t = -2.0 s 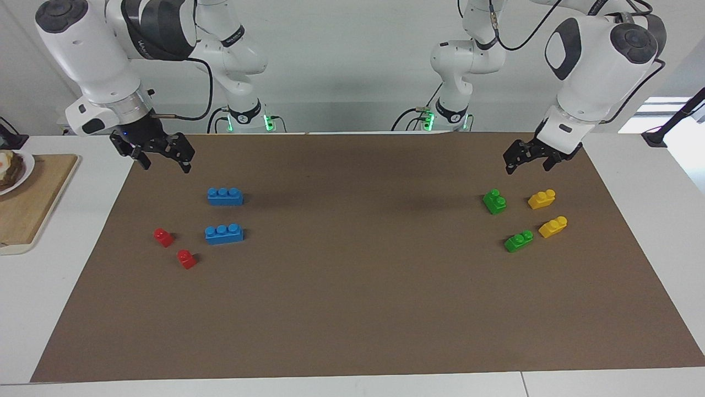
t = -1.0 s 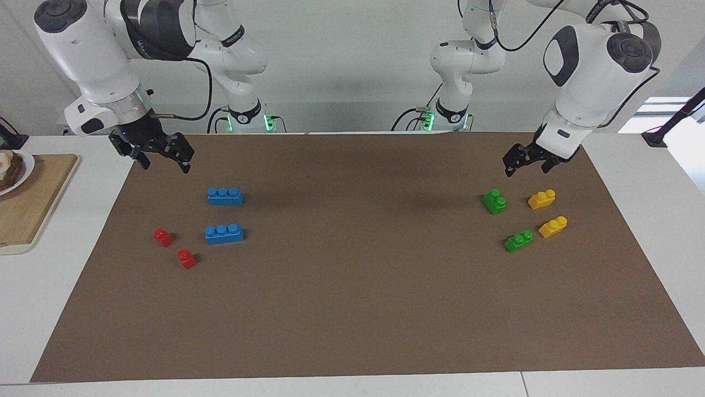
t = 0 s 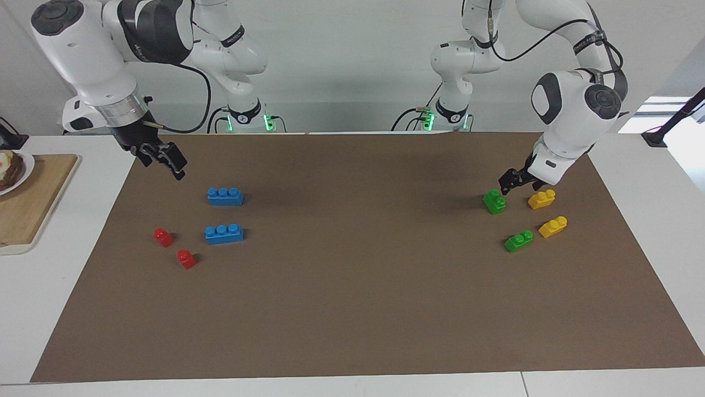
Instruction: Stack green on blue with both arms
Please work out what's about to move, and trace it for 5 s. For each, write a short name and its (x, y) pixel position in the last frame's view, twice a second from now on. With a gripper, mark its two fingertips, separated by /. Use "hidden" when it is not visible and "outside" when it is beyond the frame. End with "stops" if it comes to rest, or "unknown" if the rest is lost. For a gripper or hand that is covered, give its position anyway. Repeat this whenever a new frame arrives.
blue brick: (224, 234) (224, 234) (224, 234) (224, 234) (224, 234) (224, 234) (224, 234) (224, 234) (224, 234) (251, 230) (307, 223)
green brick: (495, 201) (495, 201) (495, 201) (496, 202) (497, 202) (503, 201) (489, 199) (478, 198) (468, 198) (463, 199) (462, 199)
robot's left gripper: (506, 193)/(534, 189) (497, 198)/(524, 193) (488, 201)/(514, 196) (486, 203)/(507, 198) (490, 203)/(499, 201) (497, 201)/(507, 198) (482, 201)/(490, 196) (475, 203)/(480, 196) (466, 204)/(468, 196) (461, 205)/(463, 196) (461, 205)/(462, 197)
robot's right gripper: (150, 164)/(179, 177) (173, 169)/(181, 194) (183, 188)/(184, 216) (196, 206)/(199, 233) (204, 216)/(205, 242) (207, 217)/(210, 242) (209, 221)/(213, 246) (212, 225)/(214, 247) (211, 228)/(211, 246) (213, 236)/(212, 245) (268, 235)/(267, 245)

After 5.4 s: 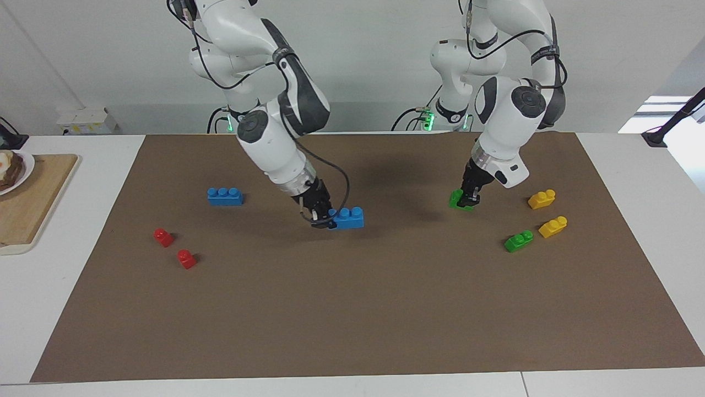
blue brick: (346, 218) (367, 215) (366, 221) stops
green brick: (462, 200) (446, 199) (427, 202) (402, 204) (382, 207) (373, 211) (371, 213) stops
robot's left gripper: (461, 206)/(462, 197) (450, 206)/(447, 196) (431, 207)/(426, 198) (405, 212)/(400, 202) (385, 212)/(382, 203) (375, 219)/(372, 210) (368, 217)/(366, 208) (369, 218)/(367, 209) (369, 221)/(368, 212) (369, 221)/(369, 212) (377, 230)/(374, 205)
robot's right gripper: (334, 217)/(334, 227) (358, 212)/(358, 221) (356, 219)/(355, 228) stops

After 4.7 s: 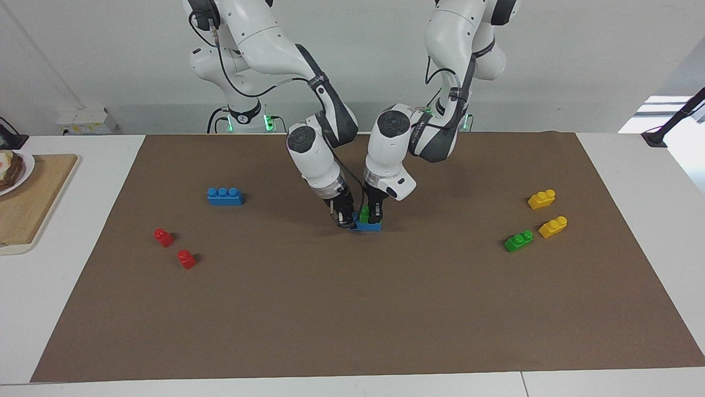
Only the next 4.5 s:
robot's left gripper: (371, 224)/(370, 210) (384, 230)/(380, 205) (426, 222)/(421, 196) (457, 213)/(457, 186) (491, 194)/(502, 171) (505, 185)/(526, 169) (518, 183)/(545, 172) (512, 183)/(541, 174) (514, 182)/(546, 178) (516, 180)/(549, 176)
robot's right gripper: (355, 220)/(354, 228) (354, 221)/(353, 231) (354, 212)/(352, 236) (347, 216)/(344, 241) (307, 217)/(309, 242) (241, 211)/(258, 229) (183, 172)/(213, 182) (167, 155)/(203, 158) (163, 153)/(200, 156) (160, 153)/(198, 156)

